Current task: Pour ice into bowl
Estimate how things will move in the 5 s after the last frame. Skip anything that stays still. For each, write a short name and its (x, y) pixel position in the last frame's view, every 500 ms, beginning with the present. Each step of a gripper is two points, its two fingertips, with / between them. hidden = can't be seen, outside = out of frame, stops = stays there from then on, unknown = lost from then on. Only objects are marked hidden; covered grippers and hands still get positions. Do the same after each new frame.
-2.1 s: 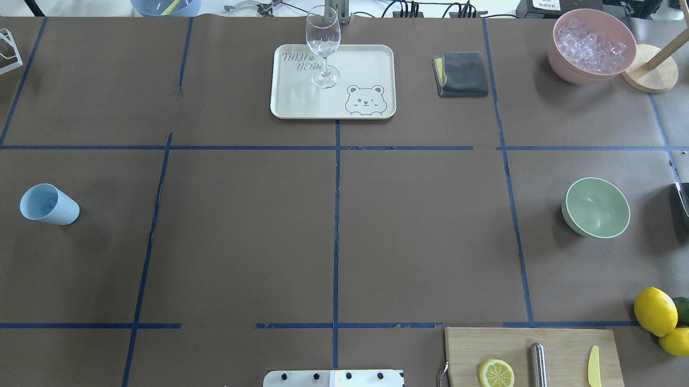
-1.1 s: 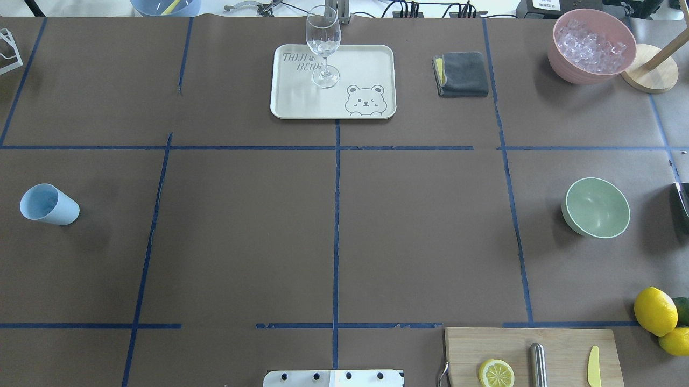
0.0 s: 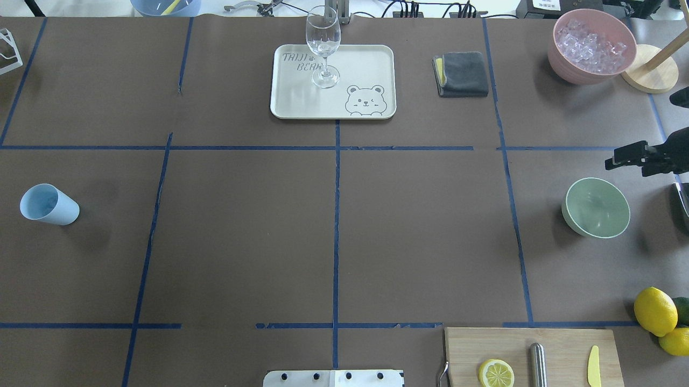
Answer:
green bowl: (595, 207) (595, 207) (595, 207) (588, 207) (563, 191) (525, 169) (467, 147) (429, 149) (410, 152) (394, 155) (389, 157)
robot's left gripper: outside outside outside outside/(12, 136) outside/(46, 162) outside/(42, 189) (7, 206)/(49, 208) (19, 214)/(61, 215) (35, 203)/(77, 204) (44, 200)/(84, 201) (43, 197)/(80, 197)
robot's right gripper: (607, 166)/(642, 172) (602, 199)/(635, 204) (596, 209)/(625, 212) (603, 210)/(610, 210) (599, 207)/(600, 207) (551, 182)/(552, 183) (488, 162)/(490, 162) (454, 163)/(456, 164) (424, 168)/(426, 169) (419, 170)/(421, 171) (415, 171)/(417, 172)

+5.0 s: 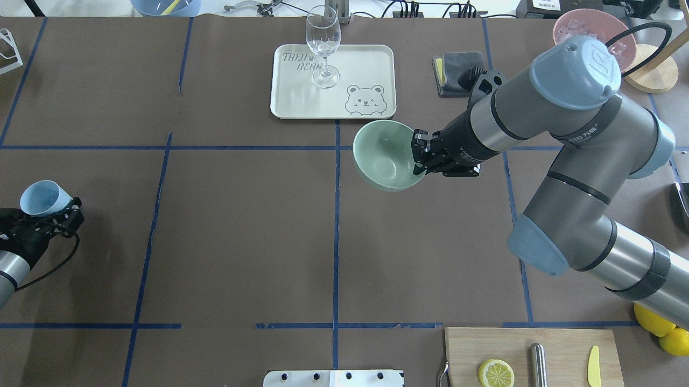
light blue cup: (50, 201) (51, 194) (56, 180) (54, 158) (69, 145) (101, 136) (146, 154) (196, 181) (207, 187) (205, 185) (202, 182)
green bowl: (390, 156) (374, 168) (325, 199) (278, 203) (262, 210) stops
clear ice cubes: hidden hidden hidden hidden hidden (111, 138) (146, 160) (194, 186) (203, 191) hidden hidden
robot's left gripper: (43, 197)/(80, 198) (45, 192)/(76, 192) (54, 178)/(84, 178) (51, 153)/(84, 155) (64, 139)/(98, 146) (89, 129)/(125, 137) (133, 144)/(168, 153) (182, 170)/(216, 182) (188, 171)/(215, 186) (194, 163)/(209, 182) (197, 158)/(201, 177)
robot's right gripper: (416, 171)/(417, 172) (403, 183)/(405, 184) (354, 210)/(356, 211) (301, 212)/(303, 212) (287, 218)/(290, 218) (283, 202)/(317, 212) (334, 188)/(375, 201) (365, 191)/(405, 202) stops

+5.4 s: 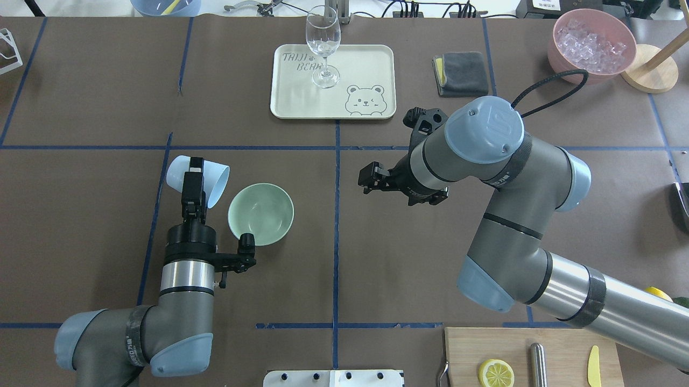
light blue cup: (199, 180) (198, 179) (198, 178) (199, 178) (200, 179) (193, 169) (169, 134) (143, 104) (124, 89) (96, 93) (55, 116)
robot's left gripper: (198, 158)/(198, 176) (200, 159)/(196, 176) (200, 159)/(196, 176) (201, 158)/(197, 176) (204, 160)/(200, 181) (192, 143)/(190, 170) (165, 108)/(170, 141) (132, 83)/(146, 119) (106, 71)/(130, 106) (88, 71)/(114, 105) (47, 101)/(77, 129)
robot's right gripper: (366, 190)/(407, 201) (366, 190)/(407, 201) (366, 190)/(407, 201) (366, 190)/(407, 201) (365, 191)/(405, 202) (348, 197)/(389, 207) (297, 197)/(338, 208) (271, 203)/(311, 212) (270, 215)/(302, 222) (282, 218)/(284, 218) (274, 213)/(276, 214)

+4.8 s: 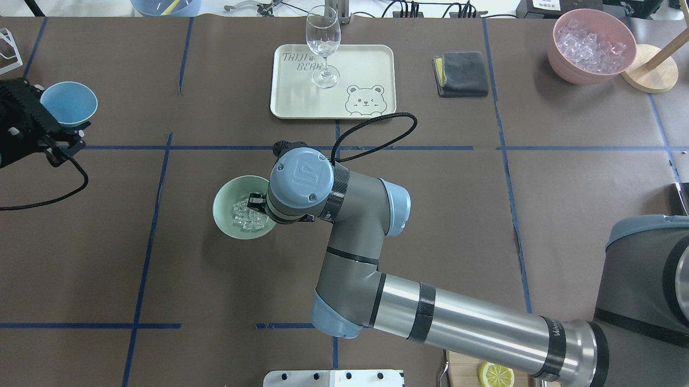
light blue cup: (66, 105) (36, 136) (19, 162) (33, 183) (51, 195) (57, 196) (54, 201) stops
green bowl: (247, 207) (290, 196) (342, 180) (405, 165) (449, 163) (470, 169) (487, 175) (498, 183) (539, 207) (579, 220) (602, 220)
clear ice cubes: (249, 214) (288, 204) (336, 188) (396, 173) (440, 172) (460, 177) (475, 183) (487, 190) (526, 212) (564, 223) (589, 223)
robot's left gripper: (59, 91)/(87, 121) (38, 124)/(70, 144) (12, 156)/(40, 165) (38, 182)/(65, 186) (53, 190)/(81, 193) (53, 192)/(84, 195) (37, 196)/(76, 202) (19, 198)/(59, 207) (2, 182)/(45, 196) outside/(30, 179) outside/(25, 168)
robot's right gripper: (276, 215)/(278, 215) (296, 210)/(298, 211) (365, 190)/(367, 191) (434, 170)/(436, 171) (474, 170)/(477, 170) (499, 175)/(501, 176) (509, 180)/(511, 180) (518, 185)/(520, 185) (566, 213)/(568, 213) (607, 219)/(609, 219) (620, 217)/(632, 217)

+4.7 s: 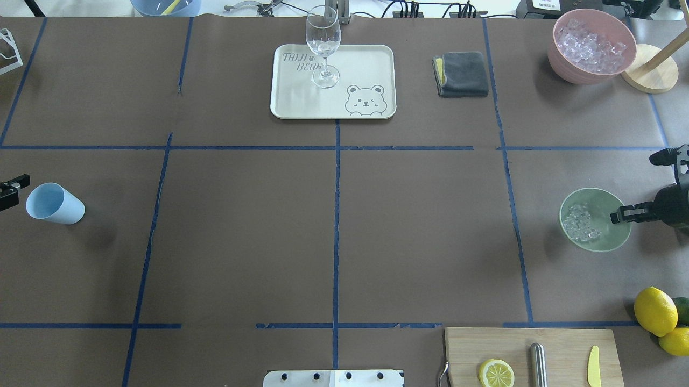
robot's left gripper: outside/(27, 177) outside/(26, 160) outside outside outside outside outside outside outside stops
robot's right gripper: (615, 219)/(617, 219) (626, 214)/(646, 214) (670, 201)/outside outside outside outside outside outside outside stops

